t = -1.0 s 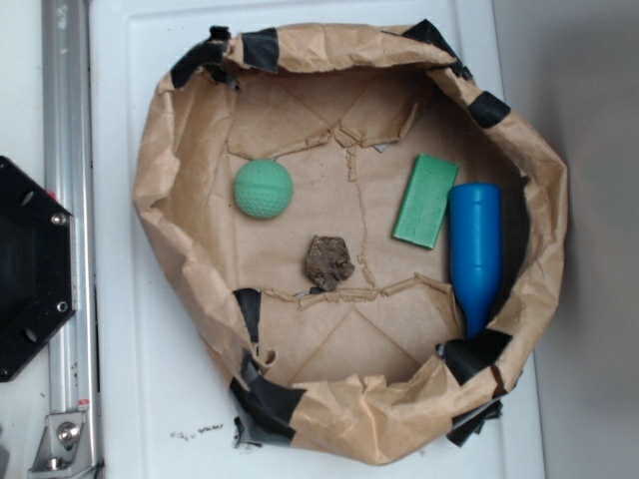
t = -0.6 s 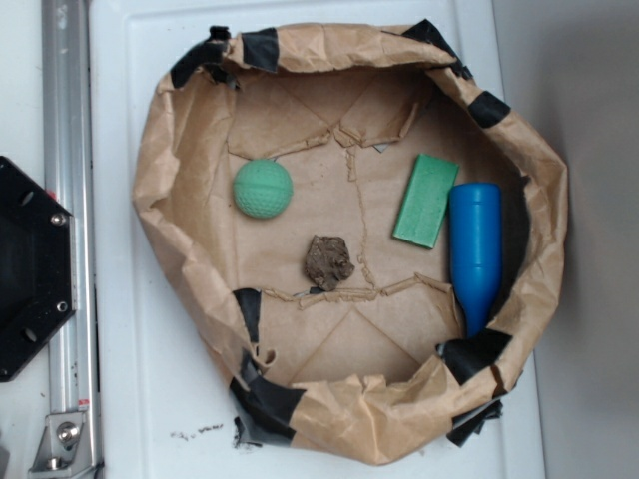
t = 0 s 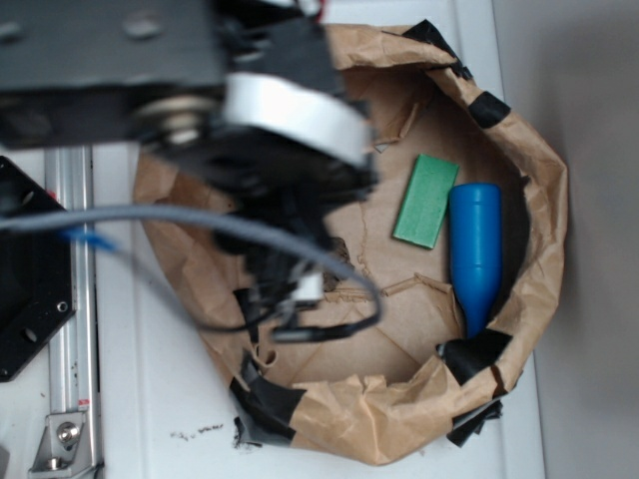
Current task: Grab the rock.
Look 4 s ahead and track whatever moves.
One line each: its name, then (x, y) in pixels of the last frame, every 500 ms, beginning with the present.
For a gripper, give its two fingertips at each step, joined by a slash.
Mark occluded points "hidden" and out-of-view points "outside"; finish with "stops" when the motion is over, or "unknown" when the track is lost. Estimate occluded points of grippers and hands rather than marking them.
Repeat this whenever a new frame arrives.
brown rock: (329, 262) hidden hidden hidden (392, 262) hidden hidden hidden hidden
green dimpled ball: hidden (263, 189) hidden hidden hidden hidden hidden hidden (275, 202)
robot's right gripper: (292, 138)/(300, 260) (333, 183)/(333, 274) (353, 249)/(346, 324) (339, 244)/(336, 316) (343, 188)/(378, 286) (363, 201)/(424, 278) (383, 221)/(434, 291) (388, 238)/(425, 297) (370, 207)/(378, 299)

